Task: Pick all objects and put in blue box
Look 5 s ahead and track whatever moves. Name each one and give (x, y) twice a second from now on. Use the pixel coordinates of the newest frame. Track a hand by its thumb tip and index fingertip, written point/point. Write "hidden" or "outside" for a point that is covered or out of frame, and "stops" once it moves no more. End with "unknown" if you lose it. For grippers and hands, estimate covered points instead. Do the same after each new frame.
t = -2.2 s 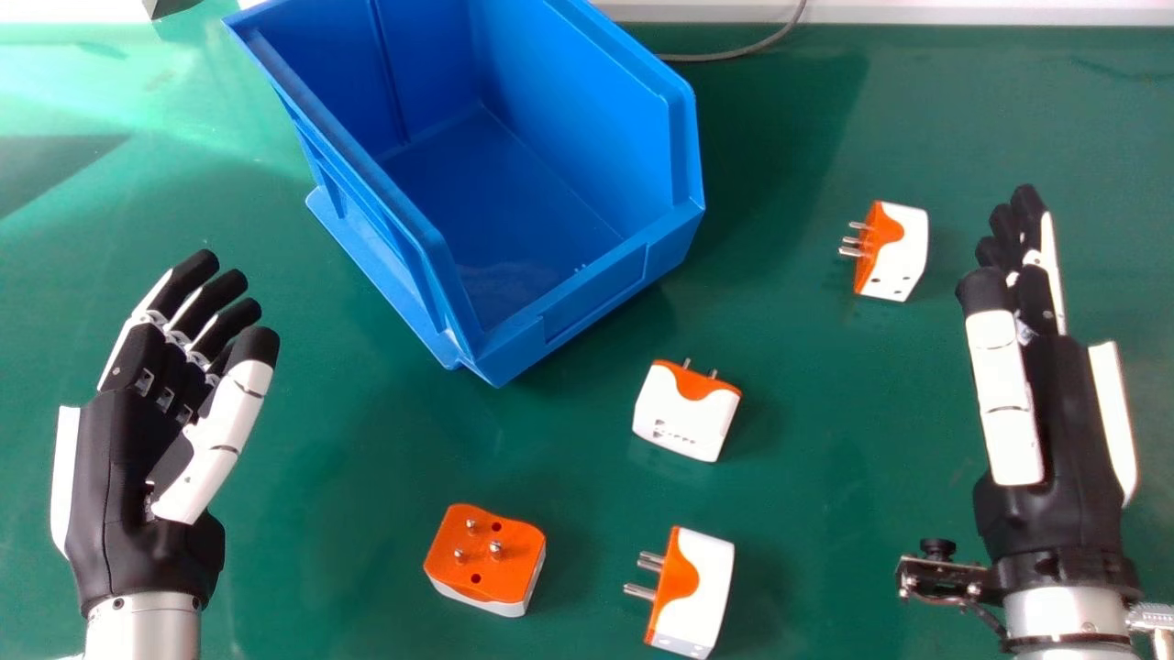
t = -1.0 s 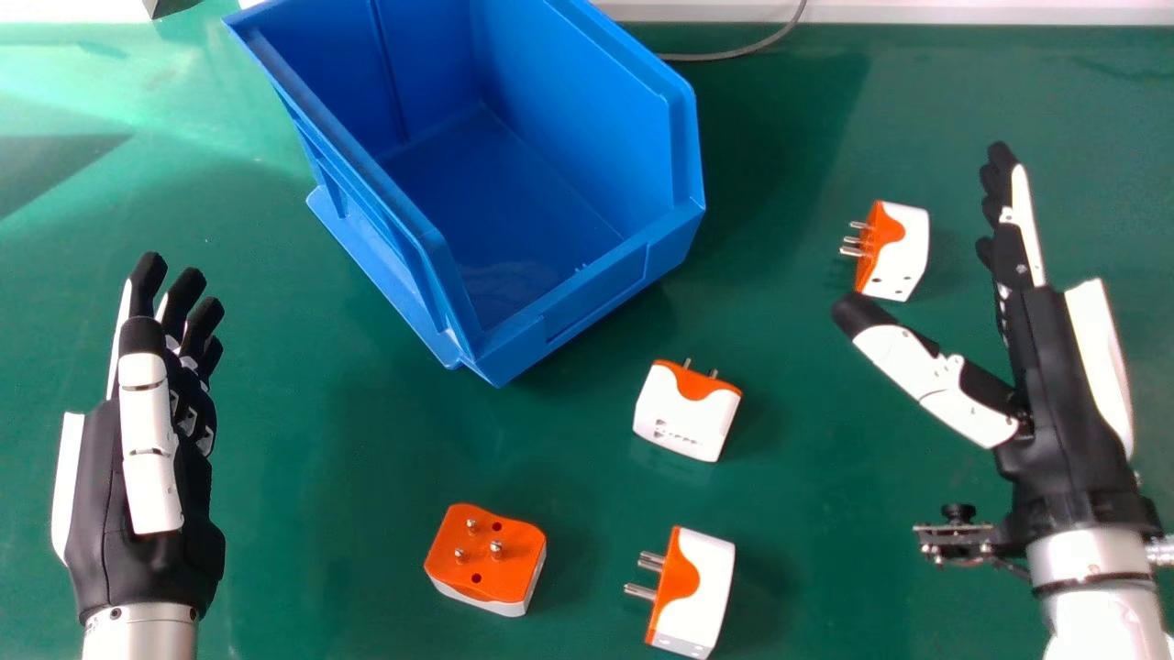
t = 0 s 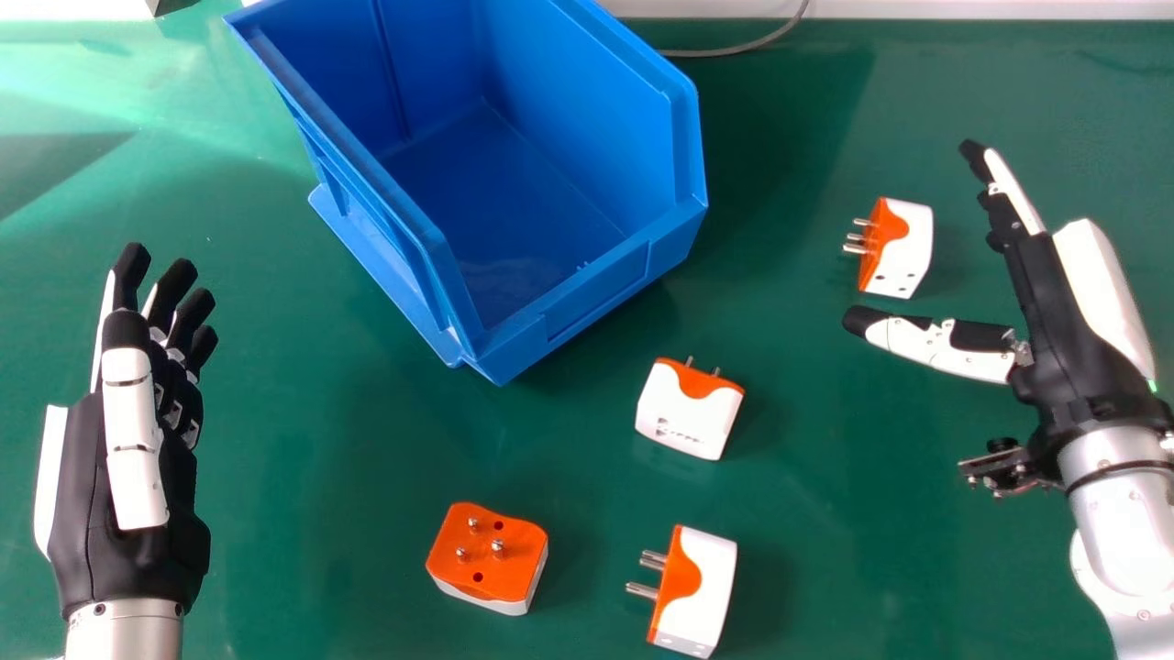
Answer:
right robot hand: (853, 319)/(969, 148) (852, 334)/(943, 170) (843, 337)/(924, 187) (852, 315)/(934, 176) (855, 313)/(932, 180) (853, 311)/(925, 184) (849, 306)/(919, 181) (852, 304)/(921, 179) (858, 310)/(925, 181) (859, 315)/(919, 188) (876, 308)/(922, 200)

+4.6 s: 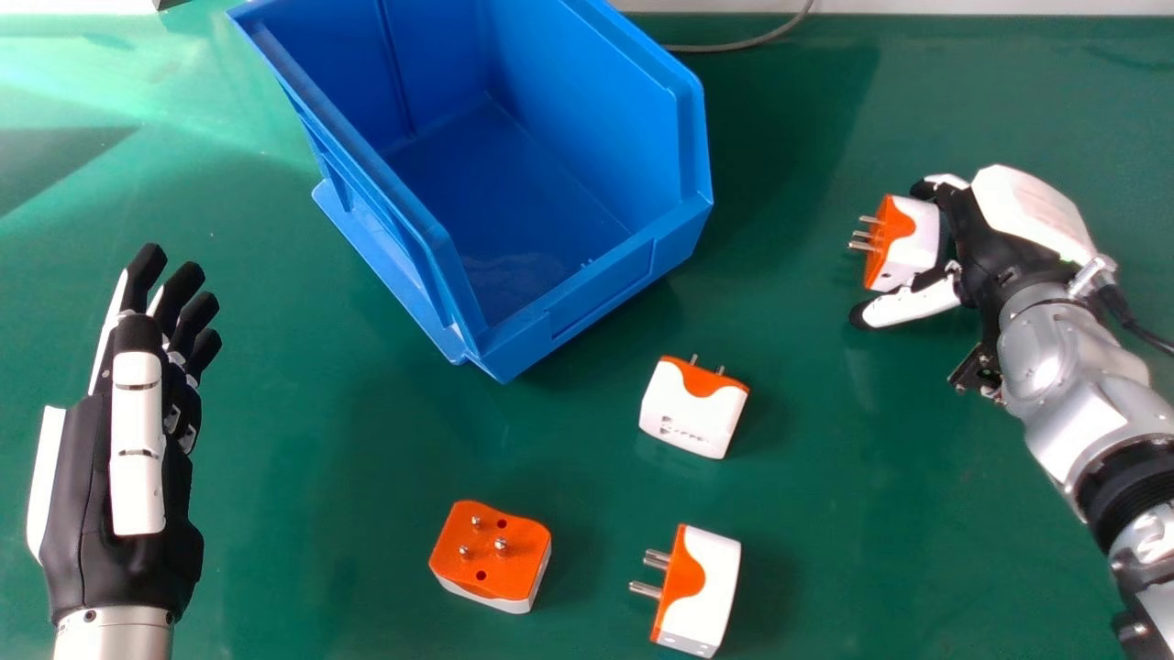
white and orange plug adapter: (899, 244) (896, 248) (898, 251) (899, 251) (897, 250) (896, 239) (912, 227) (899, 224) (855, 247) (784, 249) (712, 247)
right robot hand: (858, 315)/(917, 189) (880, 306)/(923, 203) (889, 304)/(932, 210) (890, 306)/(934, 211) (887, 304)/(931, 210) (888, 294)/(931, 198) (903, 282)/(948, 185) (890, 284)/(937, 180) (849, 315)/(893, 196) (784, 318)/(819, 190) (716, 319)/(743, 182)

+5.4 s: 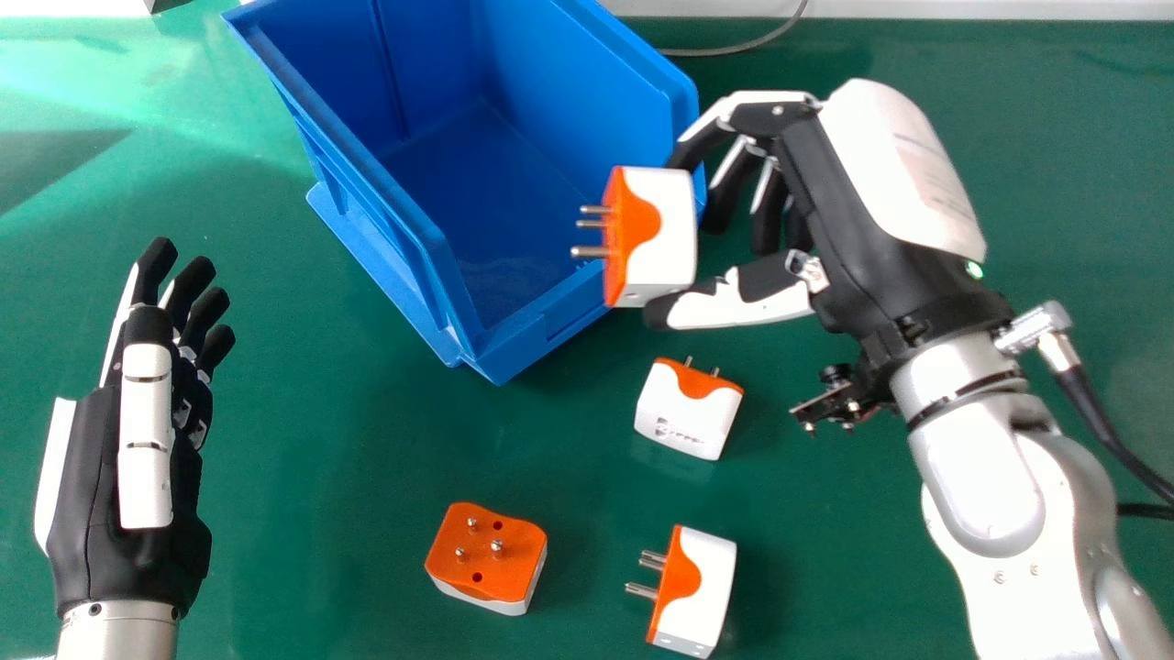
white and orange plug adapter: (646, 236) (563, 218) (514, 196) (508, 168) (510, 179) (502, 189) (492, 196) (482, 203) (485, 205) (489, 207) (493, 215)
right robot hand: (655, 313)/(675, 167) (581, 293)/(587, 143) (536, 269)/(534, 125) (528, 235)/(530, 99) (529, 241)/(533, 115) (524, 247)/(524, 129) (516, 251)/(512, 139) (508, 259)/(501, 147) (510, 259)/(503, 148) (512, 260)/(505, 150) (516, 267)/(510, 159)

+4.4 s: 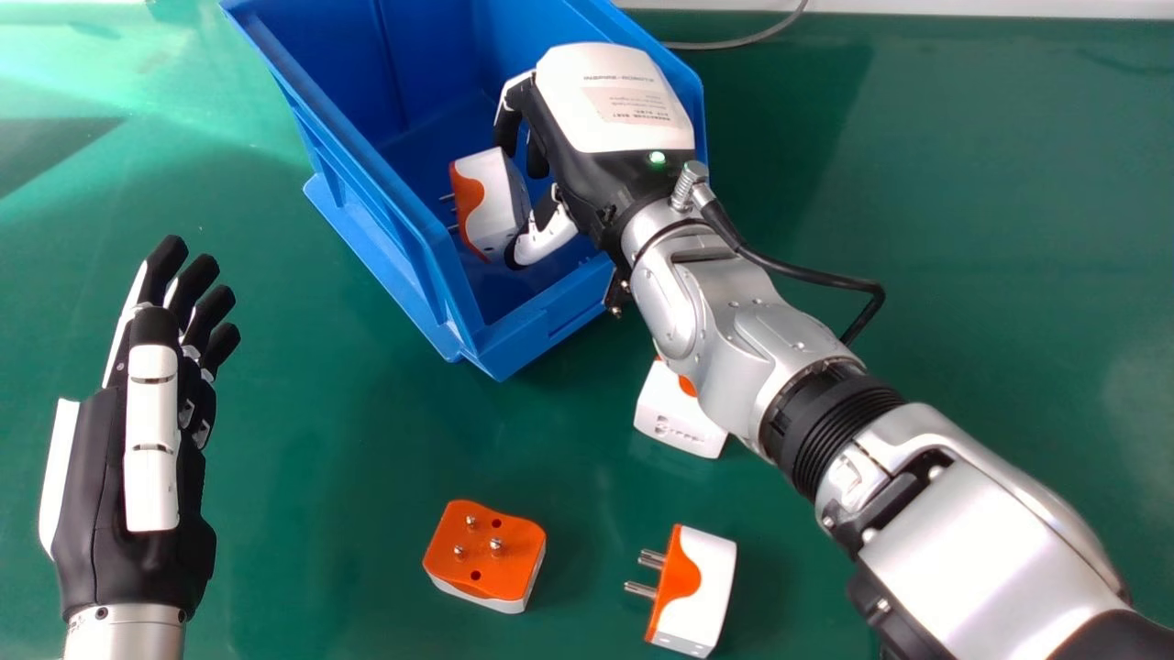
white and orange plug adapter: (488, 205) (493, 213) (496, 221) (502, 229) (526, 243) (539, 241) stops
right robot hand: (512, 259)/(504, 148) (515, 265)/(509, 158) (518, 271)/(512, 166) (525, 278)/(516, 176) (540, 289)/(522, 176) (533, 289)/(509, 117) (522, 263)/(494, 76) (534, 237)/(489, 30) (585, 260)/(541, 37) (646, 366)/(671, 130) (659, 419)/(736, 196)

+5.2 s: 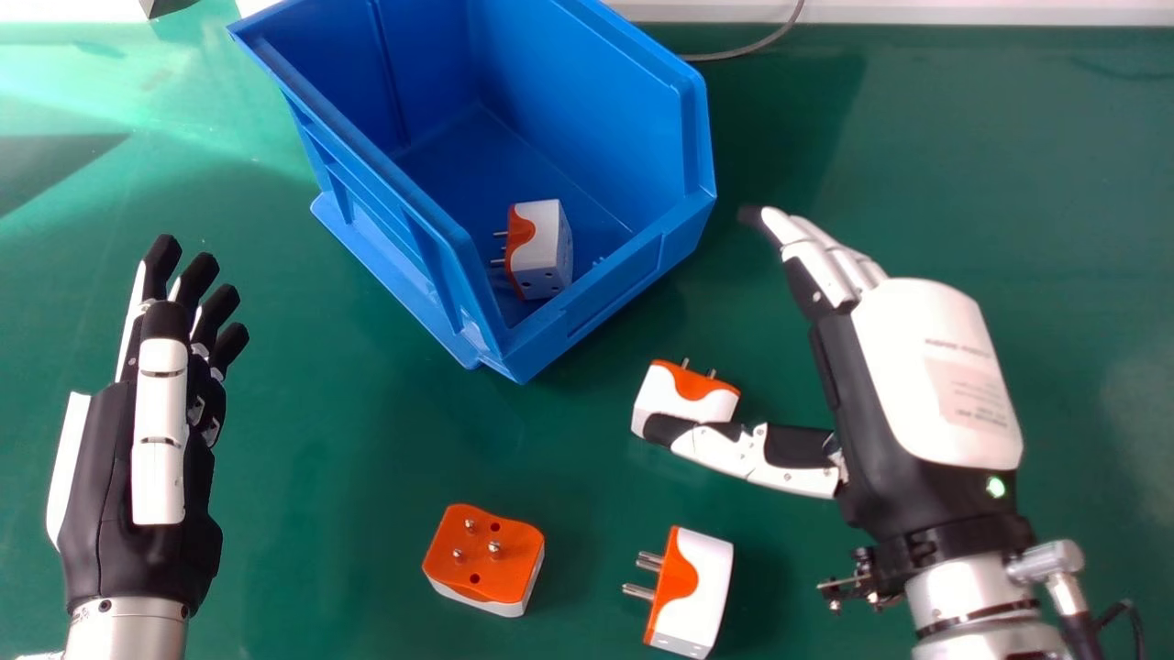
white and orange plug adapter: (688, 409) (688, 409) (688, 409) (685, 408) (675, 405) (677, 405) (681, 411) (677, 414) (672, 405) (685, 397) (698, 381)
left robot hand: (163, 310)/(165, 244) (163, 304)/(171, 238) (161, 299)/(170, 231) (160, 294)/(170, 225) (160, 291)/(175, 221) (163, 287)/(177, 216) (161, 280)/(179, 209) stops
right robot hand: (653, 427)/(747, 214) (640, 458)/(734, 273) (648, 461)/(718, 298) (653, 463)/(703, 315) (644, 458)/(687, 310) (646, 461)/(675, 328) (650, 466)/(665, 355) (650, 463)/(656, 362) (650, 459)/(650, 353) (663, 451)/(664, 345) (674, 437)/(678, 328)

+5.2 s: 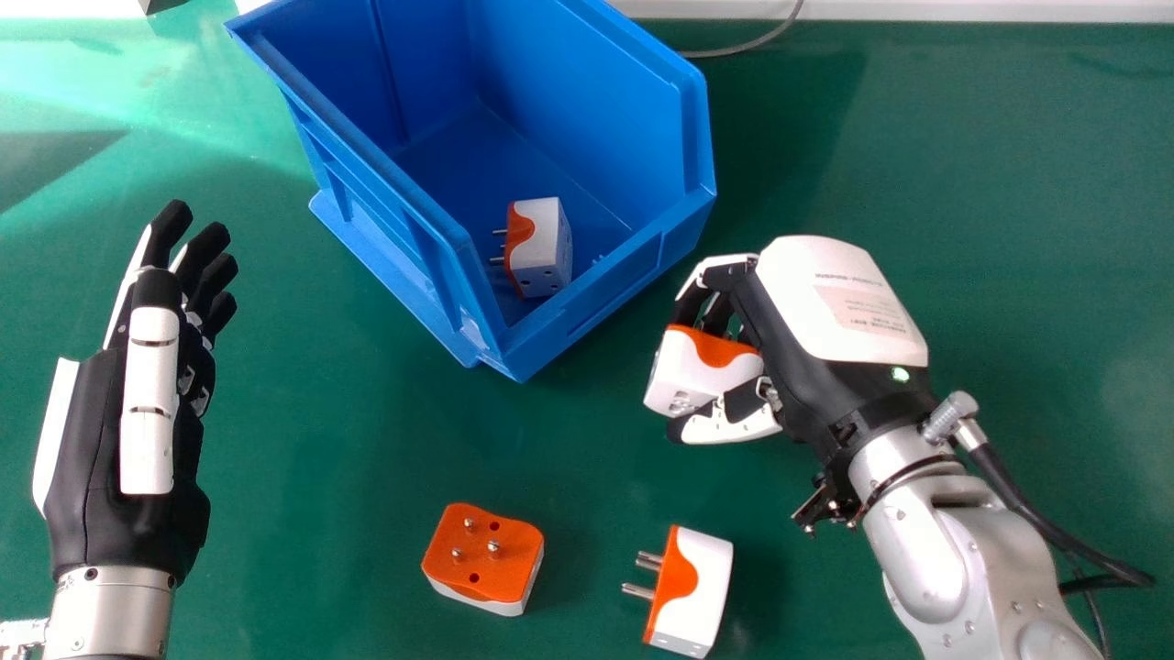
white and orange plug adapter: (701, 374) (685, 350) (654, 282) (596, 197) (542, 156) (524, 156) (518, 184) (527, 205) (522, 193) (493, 170) (465, 147)
right robot hand: (675, 431)/(681, 319) (657, 417)/(655, 290) (622, 357)/(616, 218) (566, 271)/(558, 131) (518, 225)/(508, 94) (507, 219)/(494, 100) (509, 242)/(488, 133) (516, 260)/(498, 155) (513, 253)/(501, 130) (504, 244)/(489, 76) (494, 235)/(476, 22)

